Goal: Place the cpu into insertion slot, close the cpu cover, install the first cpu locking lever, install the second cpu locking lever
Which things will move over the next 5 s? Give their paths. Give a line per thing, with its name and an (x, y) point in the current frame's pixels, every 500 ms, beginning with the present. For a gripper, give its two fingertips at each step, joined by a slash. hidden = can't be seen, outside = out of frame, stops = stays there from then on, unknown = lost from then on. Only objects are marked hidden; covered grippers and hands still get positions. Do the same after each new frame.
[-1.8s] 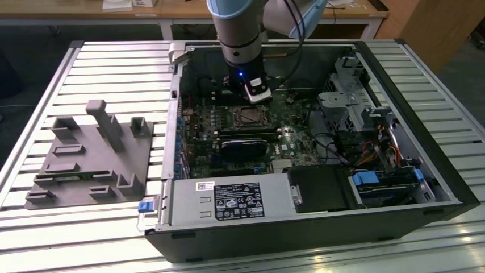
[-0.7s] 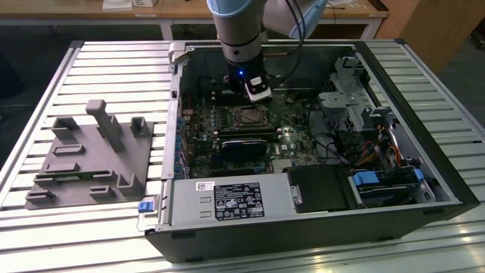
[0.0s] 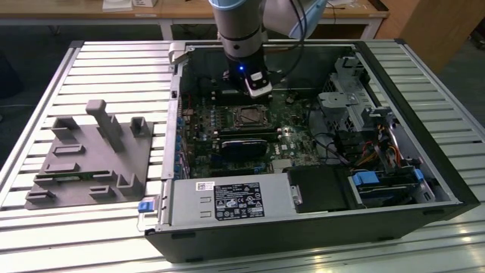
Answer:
gripper: (253, 103)/(253, 103) (254, 102)/(253, 102) (253, 102)/(253, 102) (253, 105)/(252, 105) (252, 109)/(252, 109) (251, 113)/(251, 113) stops

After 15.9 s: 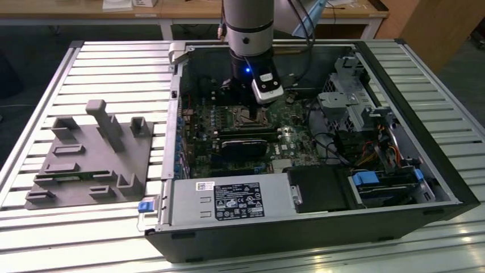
gripper: (254, 122)/(254, 121) (253, 123)/(253, 123) (252, 124)/(252, 124) (252, 125)/(251, 125) (252, 125)/(251, 125) (250, 125)/(250, 125) (249, 126)/(248, 126) (246, 126)/(246, 126) (244, 127)/(244, 127) stops

